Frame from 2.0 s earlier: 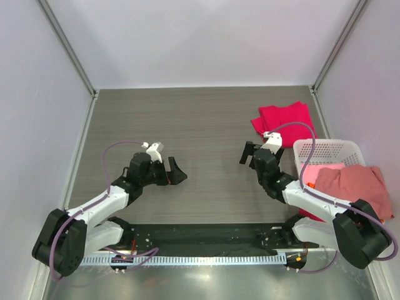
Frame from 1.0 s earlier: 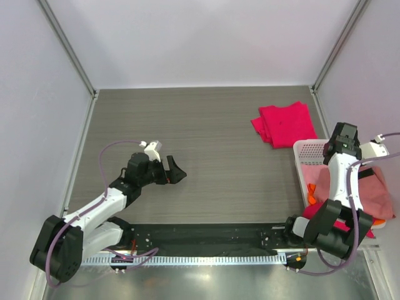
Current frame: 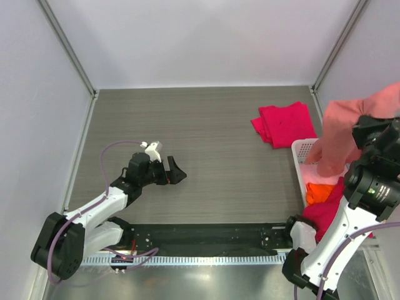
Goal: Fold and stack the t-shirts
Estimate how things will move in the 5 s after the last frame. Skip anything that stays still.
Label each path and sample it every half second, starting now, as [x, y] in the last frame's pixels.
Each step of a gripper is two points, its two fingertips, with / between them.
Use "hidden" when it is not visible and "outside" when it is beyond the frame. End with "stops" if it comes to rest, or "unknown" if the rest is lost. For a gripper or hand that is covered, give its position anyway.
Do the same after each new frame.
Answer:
salmon pink t-shirt: [351, 124] [295, 130] [190, 132] [194, 166] [195, 174] stops
robot's left gripper: [170, 174]/[186, 174] [170, 175]/[186, 175] [164, 170]/[181, 169] [145, 167]/[164, 163] [147, 174]/[165, 169] [142, 171]/[157, 165] [141, 171]/[156, 165] [145, 172]/[160, 167] [150, 174]/[160, 171] [152, 174]/[162, 170] [147, 180]/[158, 176]
robot's right gripper: [364, 117]/[364, 118] [295, 100]/[295, 101] [203, 112]/[203, 112] [224, 128]/[251, 129] [208, 154]/[225, 148] [192, 148]/[206, 144] [195, 150]/[200, 148] [223, 136]/[224, 136] stops

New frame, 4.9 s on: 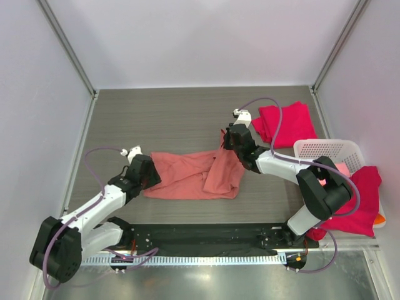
salmon pink t-shirt: [196, 174] [196, 174] [196, 173] [196, 172] [196, 172] [196, 173] [196, 173] [196, 173] [194, 173] [193, 172] [180, 171]
robot's left gripper: [149, 180]/[159, 176] [146, 181]/[154, 177] [152, 182]/[153, 182] [150, 170]/[150, 170] [148, 170]/[149, 170] [147, 179]/[152, 177] [146, 178]/[151, 176] [145, 179]/[150, 177] [146, 175]/[146, 175] [142, 153]/[142, 153] [108, 128]/[108, 128]
robot's right gripper: [225, 137]/[225, 137] [225, 136]/[225, 136] [225, 136]/[226, 136] [227, 136]/[227, 136] [236, 134]/[236, 134] [238, 150]/[238, 150] [236, 148]/[236, 148] [236, 148]/[236, 148] [236, 148]/[236, 148] [254, 143]/[254, 143] [267, 153]/[267, 153]

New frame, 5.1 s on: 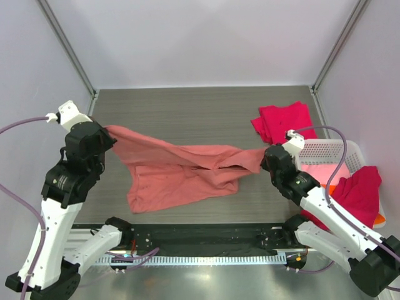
salmon pink t-shirt: [177, 171] [174, 179] [174, 179] [174, 179] [175, 176] [164, 149] [158, 136] [183, 142] [179, 104] [153, 52] [186, 108]
robot's left gripper: [105, 128]/[106, 128] [114, 140]/[114, 140] [115, 140]/[115, 140] [115, 140]/[115, 140] [126, 130]/[126, 129] [94, 92]/[94, 91] [27, 105]/[28, 105] [46, 76]/[47, 75] [90, 28]/[90, 28] outside [114, 110]/[115, 110]
robot's right gripper: [267, 155]/[267, 156] [245, 171]/[258, 175] [248, 192]/[256, 195] [246, 190]/[249, 191] [243, 157]/[243, 157] [256, 103]/[256, 103] [291, 100]/[291, 100] [286, 96]/[286, 96] [263, 60]/[263, 60] [272, 40]/[272, 40] [255, 125]/[255, 125]

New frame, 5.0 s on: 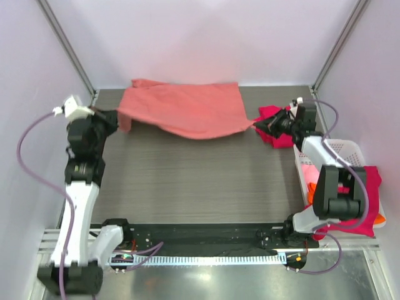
salmon pink t-shirt: [186, 108] [185, 141] [185, 140] [183, 133] [181, 129] [180, 129] [180, 129] [180, 129] [188, 135] stops
robot's left gripper: [114, 110]/[115, 110] [126, 158]/[126, 158] [125, 155]/[126, 155] [120, 129]/[120, 129] [120, 118]/[121, 118] [127, 107]/[131, 104] [109, 124]/[122, 106] [116, 166]/[123, 148] [123, 182]/[127, 168] [127, 184]/[129, 175] [127, 174]/[128, 170]
robot's right gripper: [255, 125]/[255, 125] [257, 165]/[257, 165] [261, 163]/[261, 163] [261, 138]/[261, 138] [251, 122]/[251, 122] [244, 124]/[251, 130] [255, 141]/[260, 146] [254, 143]/[254, 143] [261, 159]/[261, 159] stops

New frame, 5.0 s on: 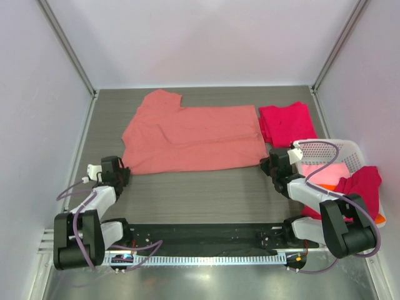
salmon pink t-shirt: [189, 136] [189, 135] [183, 124] [189, 153] stops
robot's left gripper: [127, 173]/[128, 171] [126, 168]/[127, 168] [112, 144]/[112, 144] [121, 192]/[123, 184] [113, 165]/[124, 146] [122, 115]/[134, 99] [132, 110]/[143, 96] [135, 108]/[145, 96] [141, 110]/[151, 101] [149, 108]/[151, 106] [150, 109]/[150, 109]
robot's right gripper: [263, 161]/[263, 161] [265, 158]/[265, 158] [266, 137]/[266, 138] [268, 170]/[272, 177] [254, 150]/[263, 156] [241, 118]/[251, 121] [247, 119]/[255, 121] [248, 118]/[254, 119] [247, 117]/[251, 118] [246, 117]/[251, 118] [247, 118]/[247, 118]

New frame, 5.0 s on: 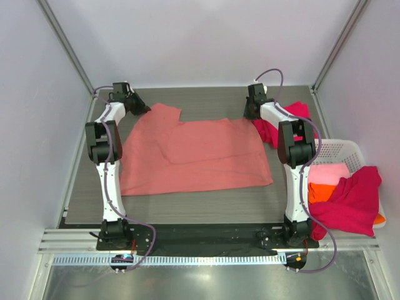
salmon pink t-shirt: [189, 155] [189, 155] [190, 155] [190, 157] [192, 162] [192, 167] [193, 169] stops
robot's left gripper: [150, 109]/[150, 109] [144, 101]/[144, 101] [142, 108]/[143, 108] [141, 111]/[141, 111] [133, 131]/[134, 131] [131, 145]/[131, 145] [128, 173]/[135, 168] [129, 174]/[141, 164] [137, 152]/[147, 141] [138, 159]/[146, 150] [135, 159]/[144, 151]
robot's right gripper: [247, 118]/[247, 118] [248, 123]/[249, 123] [251, 119]/[252, 119] [254, 126]/[254, 126] [259, 132]/[259, 132] [262, 143]/[262, 143] [266, 152]/[273, 155] [231, 146]/[237, 148] [178, 149]/[185, 148] [163, 160]/[169, 160] [165, 166]/[165, 166]

